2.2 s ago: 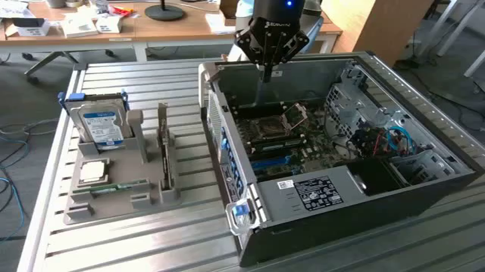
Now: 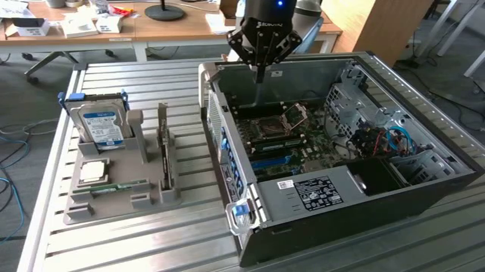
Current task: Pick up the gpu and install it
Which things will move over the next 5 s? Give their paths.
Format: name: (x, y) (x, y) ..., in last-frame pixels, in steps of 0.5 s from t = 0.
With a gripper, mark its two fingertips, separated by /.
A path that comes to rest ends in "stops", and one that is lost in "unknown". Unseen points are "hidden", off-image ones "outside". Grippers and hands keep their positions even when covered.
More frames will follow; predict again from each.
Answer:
gripper: (257, 80)/(256, 80) (249, 81)/(249, 81) (240, 82)/(240, 82) (231, 83)/(231, 83) (221, 84)/(221, 84) (210, 85)/(209, 85) (198, 86)/(198, 86) (187, 87)/(187, 87) (178, 88)/(177, 88) (169, 90)/(169, 90) (162, 91)/(161, 91)

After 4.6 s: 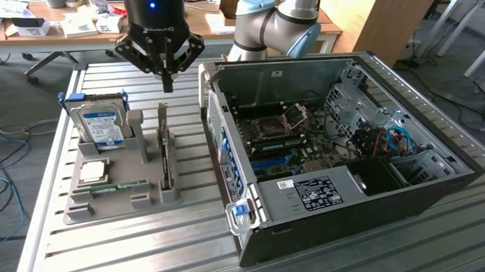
gripper: (168, 90)/(167, 90) (160, 91)/(160, 91) (156, 92)/(156, 92) (156, 92)/(156, 92) (156, 93)/(155, 93) (155, 96)/(154, 96) (154, 99)/(154, 99) stops

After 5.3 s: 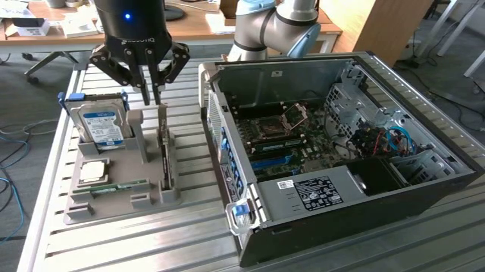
gripper: (154, 102)/(152, 102) (161, 101)/(145, 102) (164, 101)/(141, 102) (165, 102)/(141, 104) (165, 106)/(142, 108) (166, 110)/(143, 112) (166, 114)/(144, 116) (167, 118)/(145, 120) (167, 121)/(145, 123) (168, 125)/(146, 127) (169, 129)/(147, 130)

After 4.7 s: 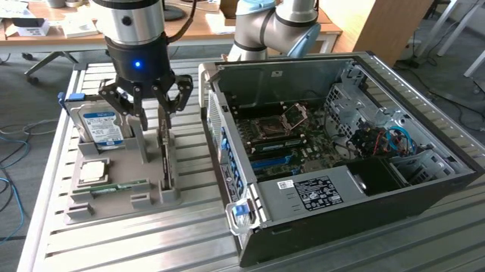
gripper: (168, 126)/(147, 128) (169, 130)/(147, 132) (169, 133)/(148, 135) (170, 135)/(149, 137) (170, 138)/(149, 140) (170, 141)/(150, 143) (170, 141)/(150, 143) (172, 140)/(151, 142) stops

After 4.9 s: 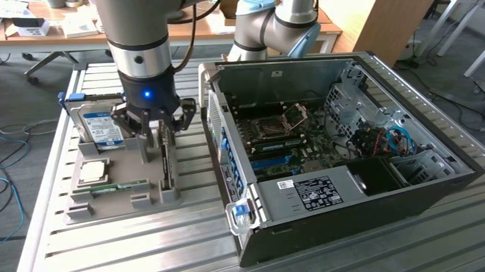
gripper: (173, 143)/(153, 145) (173, 146)/(153, 148) (174, 149)/(154, 151) (174, 152)/(155, 154) (174, 154)/(155, 157) (175, 157)/(156, 159) stops

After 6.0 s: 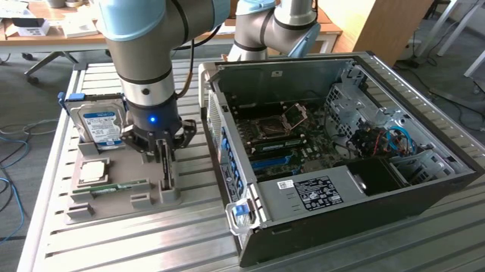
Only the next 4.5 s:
graphics card: (164, 149) (164, 149) (164, 150) (164, 150) (164, 149) (163, 146) (163, 143) (162, 140) (160, 133) (159, 126)
gripper: (174, 159)/(158, 161) (170, 160)/(162, 160) (170, 160)/(162, 160) (170, 160)/(162, 161) (170, 160)/(162, 161) (170, 159)/(162, 160) (169, 155)/(161, 156) (168, 150)/(160, 151) (167, 143)/(158, 144) (166, 135)/(157, 136)

